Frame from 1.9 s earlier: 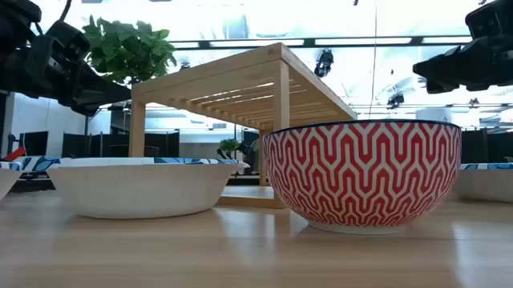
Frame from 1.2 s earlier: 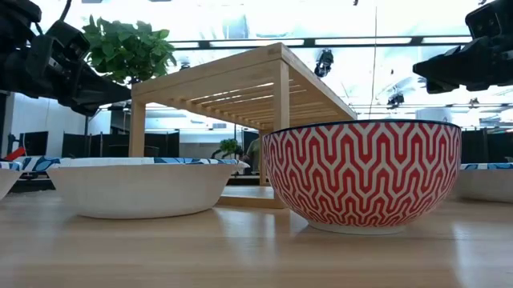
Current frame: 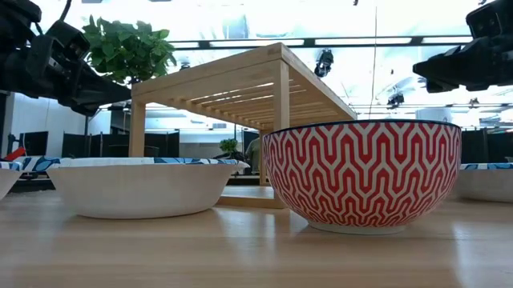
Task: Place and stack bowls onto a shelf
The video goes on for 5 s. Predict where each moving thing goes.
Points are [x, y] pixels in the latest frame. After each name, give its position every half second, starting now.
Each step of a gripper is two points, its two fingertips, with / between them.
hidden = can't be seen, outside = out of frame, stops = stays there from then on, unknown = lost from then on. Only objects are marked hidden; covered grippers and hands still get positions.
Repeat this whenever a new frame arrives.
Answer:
robot's left gripper: [133, 96]/[133, 96] [133, 96]/[133, 96] [126, 96]/[126, 96] [94, 5]/[94, 5] outside outside [100, 7]/[100, 7] [95, 82]/[95, 82] [124, 106]/[102, 107] [141, 113]/[117, 115] [133, 110]/[104, 112]
robot's right gripper: [413, 81]/[413, 81] [413, 81]/[413, 81] [405, 61]/[405, 61] [404, 60]/[404, 60] [403, 55]/[403, 55] outside outside outside outside outside outside

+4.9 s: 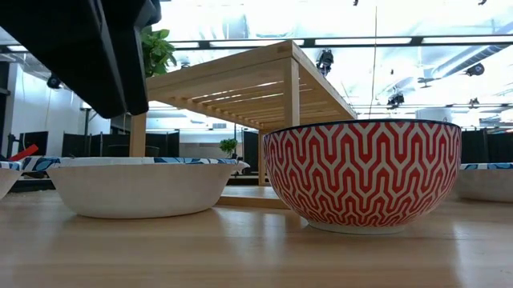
white paper bowl with blue rim: [146, 187] [146, 187] [146, 187] [146, 187] [146, 187] [146, 187] [146, 187] [146, 187] [146, 187] [151, 185] [138, 158]
robot's left gripper: [142, 113]/[120, 114] [93, 40]/[49, 38] outside outside outside outside outside outside stops
robot's right gripper: outside outside outside outside outside [102, 15]/[102, 15] [122, 29]/[133, 37] [125, 65]/[150, 80] [144, 121]/[164, 122] [162, 165]/[173, 158] [139, 120]/[141, 120]

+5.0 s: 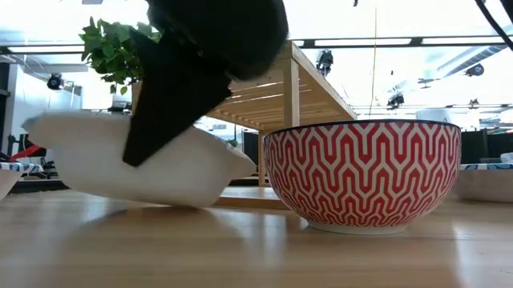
white paper bowl with blue rim: [138, 158] [84, 84] [129, 15] [217, 0] [254, 30] hidden hidden hidden hidden hidden hidden
robot's right gripper: [139, 120]/[141, 120] outside outside outside [255, 16]/[255, 16] [270, 86]/[270, 85] [267, 91]/[269, 88] [265, 54]/[270, 54] outside outside outside/[369, 14]

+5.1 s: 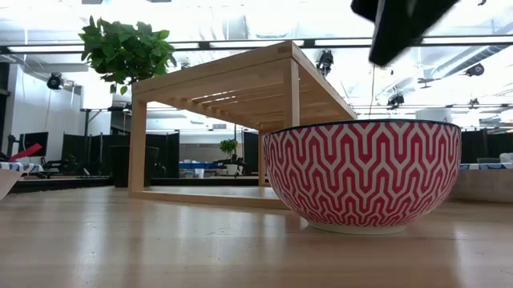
red patterned ceramic bowl: [362, 174] [362, 174] [362, 174] [370, 174] [261, 50] hidden [223, 26] [226, 43] [228, 55] [228, 60] [228, 61]
robot's right gripper: outside/[376, 35] [421, 70]/[380, 95] [401, 120]/[374, 127] [402, 118]/[400, 119] outside outside outside [234, 35]/[234, 35] [237, 46]/[237, 46] [234, 49]/[233, 50] [232, 33]/[232, 38]

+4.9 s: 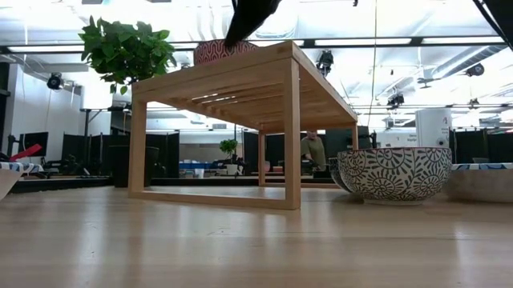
white paper bowl with blue rim: [5, 179] [5, 179] [5, 179] [5, 179] [5, 179] [5, 179] [5, 174] [20, 99] [172, 16] [236, 11] [267, 28]
robot's left gripper: outside [65, 50]/[63, 48] outside outside outside outside outside outside outside outside [259, 18]/[259, 18]
robot's right gripper: [232, 41]/[232, 44] outside outside outside outside outside outside outside outside outside outside

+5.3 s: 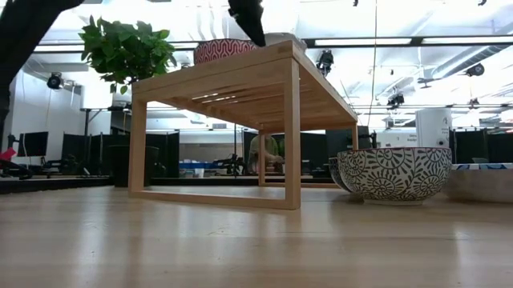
robot's left gripper: [263, 47]/[263, 47] [266, 55]/[266, 55] [266, 55]/[266, 55] [265, 55]/[265, 56] [250, 52]/[249, 52] [261, 32]/[260, 31] [263, 46]/[263, 46] [265, 49]/[265, 49] [267, 66]/[267, 66] [270, 45]/[270, 45] [270, 72]/[270, 72]

